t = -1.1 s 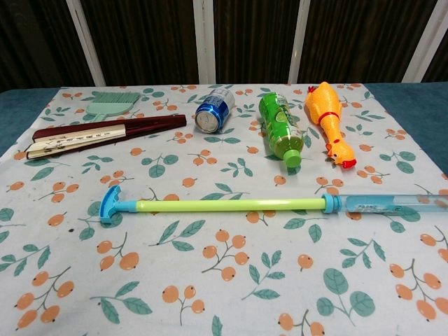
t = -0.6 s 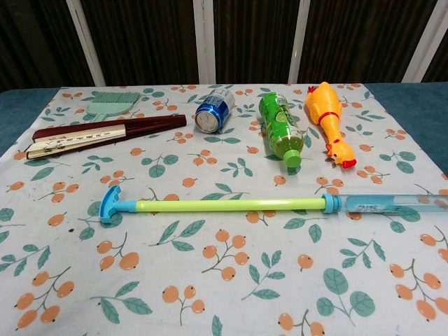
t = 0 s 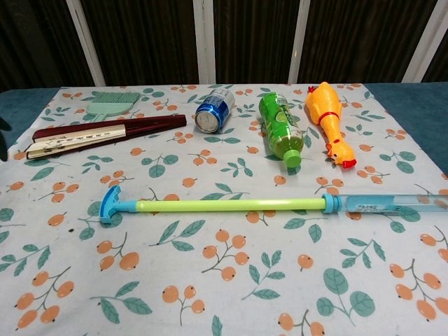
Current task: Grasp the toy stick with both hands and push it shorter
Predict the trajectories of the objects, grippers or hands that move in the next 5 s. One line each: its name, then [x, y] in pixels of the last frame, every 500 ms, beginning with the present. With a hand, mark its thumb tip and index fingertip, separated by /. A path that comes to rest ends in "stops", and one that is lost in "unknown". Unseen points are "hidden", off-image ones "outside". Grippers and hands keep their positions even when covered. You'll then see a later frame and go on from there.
green and blue toy stick: [300, 204] [300, 204] [300, 204] [301, 203] [302, 200] [292, 197] [273, 196] [256, 193] [252, 192] stops
left robot hand: [5, 160]/[11, 129] [104, 202]/[106, 179] [128, 211]/[127, 194] [131, 208]/[131, 198] [130, 201]/[129, 193] [116, 196]/[116, 186] [96, 193]/[96, 183] [79, 188]/[79, 179] [74, 185]/[75, 175] stops
right robot hand: outside outside outside outside outside [440, 197]/[411, 139] [434, 208]/[414, 165] [445, 215]/[436, 182] [447, 219]/[439, 192] [446, 218]/[441, 199] [447, 213]/[445, 197]

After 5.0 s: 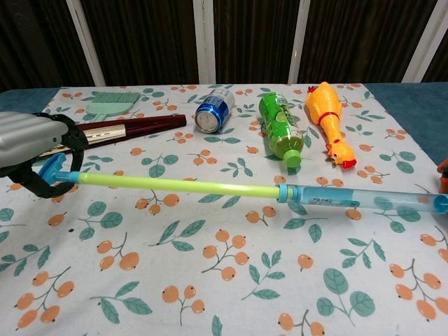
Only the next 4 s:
green and blue toy stick: [252, 190] [253, 188] [249, 186] [242, 184] [238, 186] [237, 186] [240, 186] [237, 207] [232, 220]
left robot hand: [74, 183]/[74, 174] [78, 182]/[79, 172] [86, 181]/[87, 171] [98, 181]/[98, 171] [109, 184]/[109, 174] [122, 185]/[122, 175] [129, 186]/[128, 176] [123, 206]/[135, 168] [70, 205]/[95, 136]
right robot hand: [447, 213]/[445, 197] [439, 210]/[437, 192] [423, 209]/[421, 190] [398, 204]/[397, 184] [375, 204]/[375, 184] [359, 204]/[360, 183] [359, 202]/[360, 182] [369, 206]/[356, 160] [419, 202]/[396, 131]

